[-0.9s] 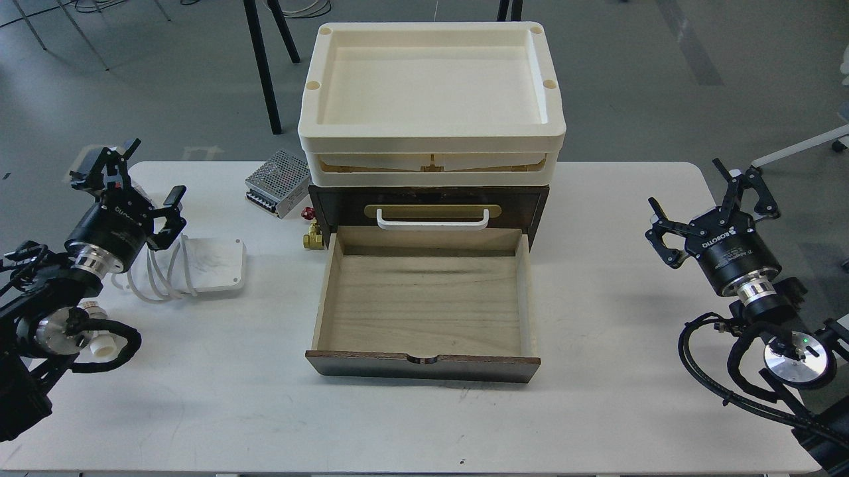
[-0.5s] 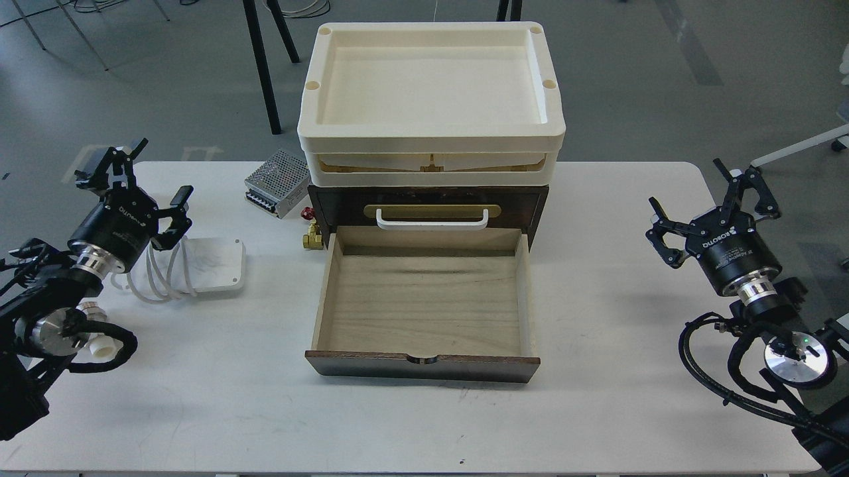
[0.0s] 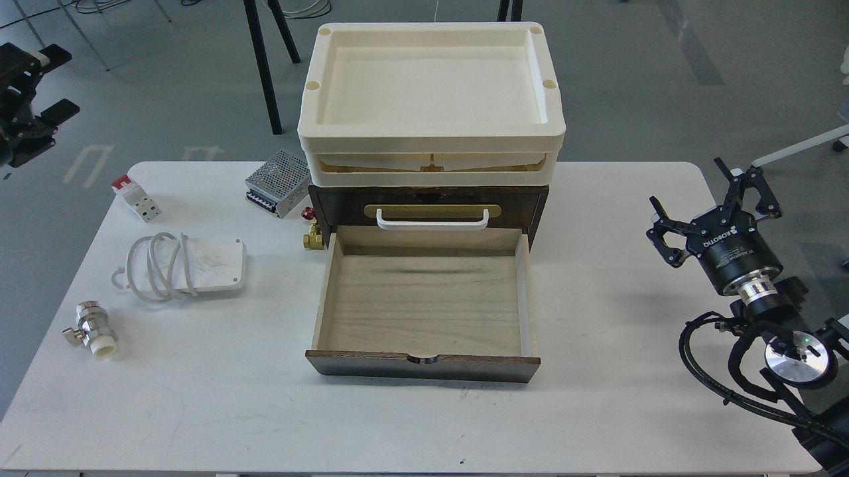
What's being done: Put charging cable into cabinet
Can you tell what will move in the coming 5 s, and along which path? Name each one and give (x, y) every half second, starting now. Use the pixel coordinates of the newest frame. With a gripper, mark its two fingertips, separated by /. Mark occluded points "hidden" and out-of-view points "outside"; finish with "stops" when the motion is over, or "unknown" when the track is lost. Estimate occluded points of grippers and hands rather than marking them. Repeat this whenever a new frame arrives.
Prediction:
white charger with coiled cable: (186, 266) (186, 266) (186, 266) (185, 266) (186, 266) (188, 266) (186, 264) hidden hidden (381, 27) (424, 162)
robot's left gripper: (71, 74)/(80, 123) (133, 135)/(86, 135) (190, 243)/(148, 224) (190, 259)/(147, 253) (185, 267)/(141, 264) (175, 273)/(171, 272) (156, 253)/(155, 253) (29, 156)/(28, 157) outside outside (423, 155)/(422, 154)

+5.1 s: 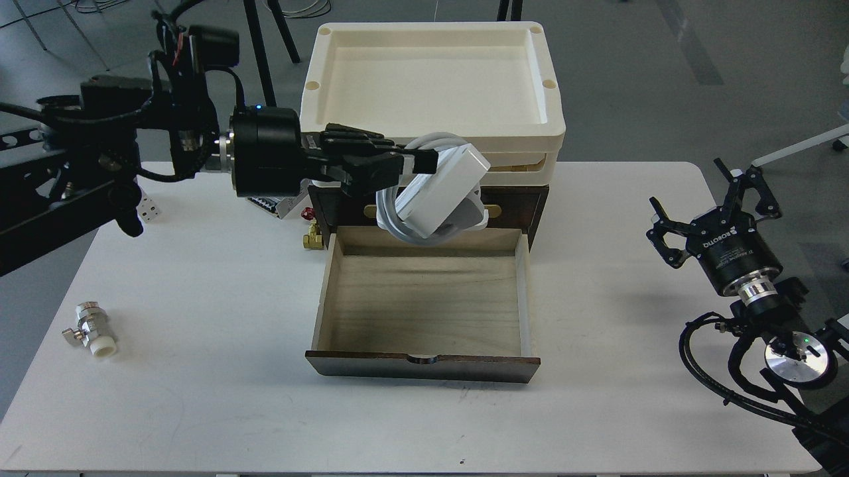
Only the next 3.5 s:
white charger with coiled cable: (432, 189) (425, 275) (419, 271) (428, 280) (467, 298) stops
robot's left gripper: (424, 172)/(422, 171) (419, 260)/(418, 259) (411, 262)/(410, 261) (418, 271)/(412, 268) (443, 283)/(418, 271) (409, 243)/(381, 240) (244, 181)/(239, 217) (179, 173)/(209, 218)

